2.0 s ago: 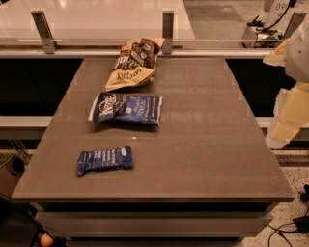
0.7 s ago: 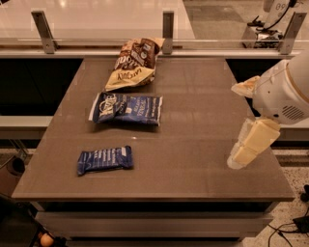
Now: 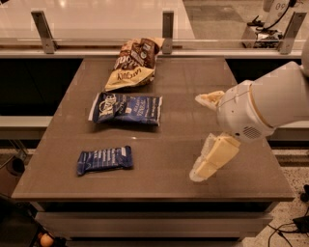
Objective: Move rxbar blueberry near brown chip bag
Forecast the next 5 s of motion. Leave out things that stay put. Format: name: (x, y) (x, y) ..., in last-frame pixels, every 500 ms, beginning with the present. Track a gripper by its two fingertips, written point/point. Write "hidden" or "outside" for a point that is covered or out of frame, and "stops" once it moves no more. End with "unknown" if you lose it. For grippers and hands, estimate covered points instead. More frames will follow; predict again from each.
white robot gripper with yellow fingers: (194, 178)/(196, 98) (171, 181)/(171, 106) (159, 183)/(158, 111) (152, 183)/(150, 112) (147, 180)/(146, 113) (140, 182)/(140, 115) (129, 192)/(133, 121) (121, 199)/(125, 128) (113, 204)/(116, 132) (110, 200)/(113, 136) (107, 197)/(109, 141)

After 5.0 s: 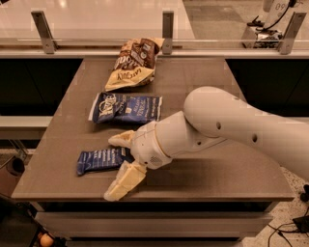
small blue RXBAR blueberry bar: (105, 160) (103, 164) (100, 176) (109, 167) (122, 152) (139, 131) (159, 105) (166, 81) (174, 65) (179, 54) (178, 53)
white robot gripper with yellow fingers: (107, 197)/(109, 141) (104, 191)/(106, 148) (102, 183)/(104, 161) (110, 174)/(112, 152) (122, 159)/(126, 137) (139, 138)/(142, 117) (157, 111)/(161, 93) (167, 86)/(173, 70) (175, 70)/(182, 57) (181, 59)/(189, 48) (181, 58)/(189, 48)

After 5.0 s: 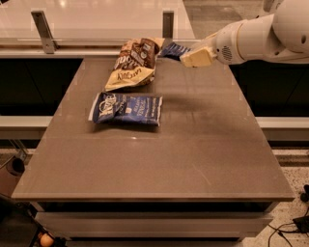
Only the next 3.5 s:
small blue RXBAR blueberry bar: (178, 53) (174, 58) (172, 60) (173, 60) (173, 59) (172, 59) (172, 57) (180, 77)
white robot gripper with yellow fingers: (181, 58)/(189, 48) (174, 63)/(183, 53) (172, 64)/(181, 54) (172, 62)/(180, 53) (171, 61)/(180, 52) (171, 60)/(179, 52) (172, 59)/(180, 51) (167, 64)/(180, 50)

